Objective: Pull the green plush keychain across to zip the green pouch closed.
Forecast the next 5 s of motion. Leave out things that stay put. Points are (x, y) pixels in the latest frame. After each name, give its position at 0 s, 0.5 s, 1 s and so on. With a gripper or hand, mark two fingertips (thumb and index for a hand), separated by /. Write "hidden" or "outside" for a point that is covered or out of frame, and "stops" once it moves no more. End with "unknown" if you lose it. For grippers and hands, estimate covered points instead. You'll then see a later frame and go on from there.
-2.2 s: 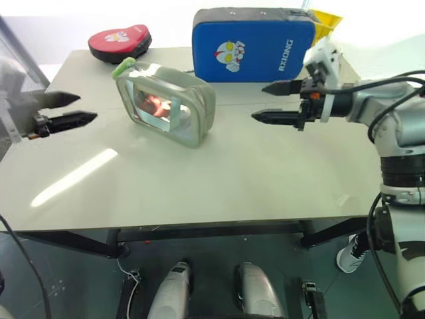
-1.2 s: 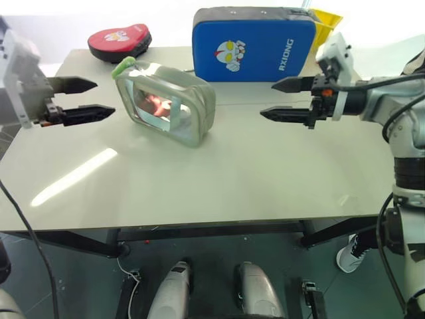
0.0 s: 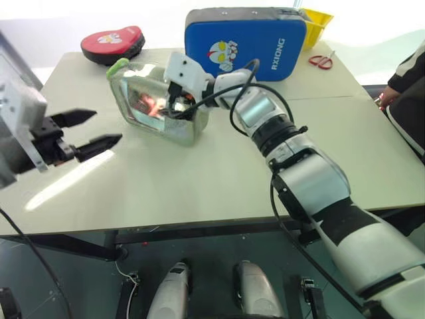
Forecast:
green pouch with clear window: (159, 104) (173, 112) (192, 120) (201, 123) (203, 126) (204, 130) (207, 129) stops
green plush keychain: (118, 68) (123, 80) (133, 95) (140, 106) (141, 112) (142, 115) (144, 115) (146, 114) (146, 113) (150, 95) (178, 89)
left gripper: (97, 112)/(122, 136) (98, 112)/(123, 134) (97, 109)/(122, 131) (98, 106)/(123, 129) (100, 104)/(125, 127) (102, 107)/(126, 131) (105, 110)/(128, 134) (113, 110)/(135, 130) (127, 111)/(141, 121) (139, 95)/(142, 99) (170, 83)/(176, 93)
right gripper: (169, 85)/(159, 111) (192, 96)/(184, 114) (222, 112)/(217, 121) (235, 115)/(231, 123) (238, 111)/(233, 124) (236, 107)/(234, 132) (240, 100)/(241, 131) (252, 110)/(250, 125) (252, 113)/(249, 119) stops
human hand: (381, 103)/(383, 109) (379, 102)/(381, 108) (377, 101)/(380, 107) (374, 98)/(376, 104) (372, 98)/(374, 104) (373, 103)/(375, 109) (375, 103)/(378, 109) outside outside outside outside

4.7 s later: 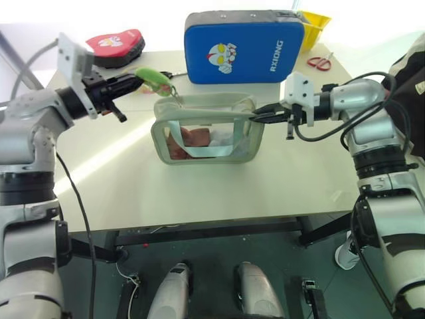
green plush keychain: (154, 80) (195, 96) (187, 103) (188, 103) (186, 106) (193, 101) (203, 95) (268, 100) (261, 132) (263, 121) (263, 126)
left gripper: (142, 78)/(144, 82) (188, 86)/(197, 100) (159, 113)/(170, 136) (163, 122)/(167, 130) (162, 128)/(164, 131) stops
right gripper: (252, 112)/(248, 119) (252, 114)/(249, 120) (253, 114)/(250, 120) (252, 114)/(249, 121) (225, 81)/(222, 115) (210, 80)/(206, 106) (200, 90)/(195, 98) (268, 94)/(265, 100) (258, 129)/(256, 135) (261, 119)/(258, 124) (260, 124)/(257, 130)

